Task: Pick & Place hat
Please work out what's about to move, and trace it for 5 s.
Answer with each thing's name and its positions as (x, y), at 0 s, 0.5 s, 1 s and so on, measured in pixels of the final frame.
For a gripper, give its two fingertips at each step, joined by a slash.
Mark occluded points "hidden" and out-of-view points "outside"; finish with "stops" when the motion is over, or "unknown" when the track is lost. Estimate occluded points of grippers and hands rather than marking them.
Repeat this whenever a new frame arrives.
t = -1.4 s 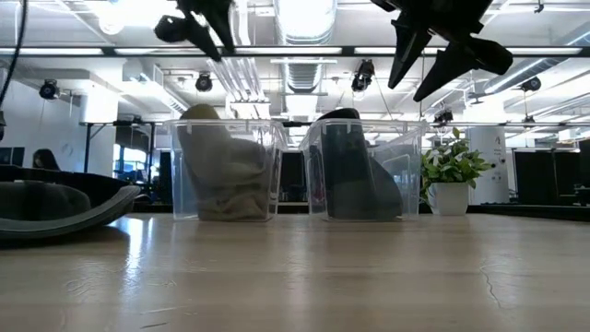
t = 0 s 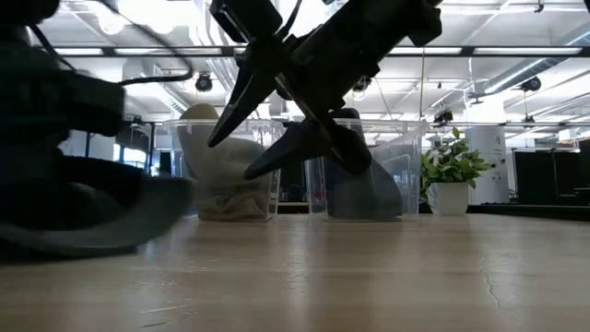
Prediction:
dark grey baseball cap: (76, 207) (103, 205) (130, 204) (157, 203) (218, 202) (279, 202) (292, 198) (306, 199) (320, 204) (323, 204) (346, 196)
robot's left gripper: (39, 240)/(38, 232) (108, 205)/(112, 186) (155, 227)/(164, 206) (213, 191)/(226, 167) (233, 64)/(240, 33) (213, 133)/(221, 110) (215, 239)/(229, 219) (244, 227)/(260, 206) (279, 212)/(301, 182) (324, 230)/(352, 193) (334, 179)/(357, 146)
robot's right gripper: (213, 144)/(243, 173) (249, 183)/(280, 205) (244, 210)/(274, 234) (249, 184)/(268, 205) (342, 110)/(342, 110) (354, 103)/(363, 113) (402, 82)/(435, 112) (423, 136)/(479, 180) (424, 217)/(486, 259) (389, 207)/(432, 240) (407, 213)/(409, 215)

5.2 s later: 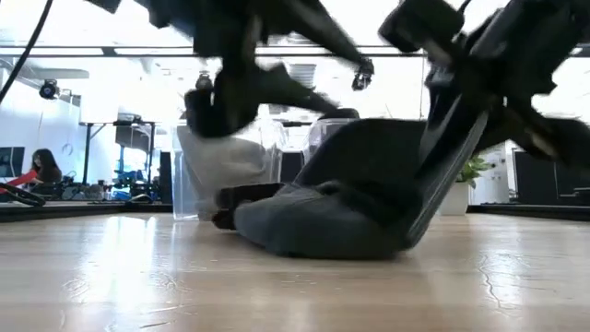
dark grey baseball cap: (355, 193) (355, 127) (355, 61) (361, 143) (361, 158) stops
robot's left gripper: (332, 111)/(351, 72) outside outside outside outside outside outside outside outside outside outside
robot's right gripper: (418, 180)/(419, 180) outside (382, 33)/(382, 33) (375, 126)/(375, 126) (374, 153)/(376, 153) (364, 124)/(376, 124) (350, 8)/(358, 22) (419, 29)/(421, 40) outside outside (467, 3)/(457, 21)

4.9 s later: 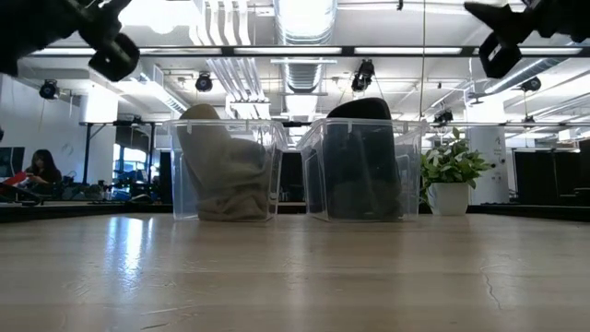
robot's left gripper: outside (126, 29)/(104, 4) (126, 32)/(105, 7) (133, 43)/(115, 24) (136, 77)/(119, 65) stops
robot's right gripper: outside/(464, 4) (458, 67)/(453, 82) (470, 129)/(465, 139) (470, 129)/(465, 139) (470, 129)/(465, 139) (470, 129)/(465, 139) (470, 129)/(465, 138) (468, 105)/(462, 115) (479, 71)/(468, 79) (486, 68)/(474, 76) (485, 70)/(472, 78)

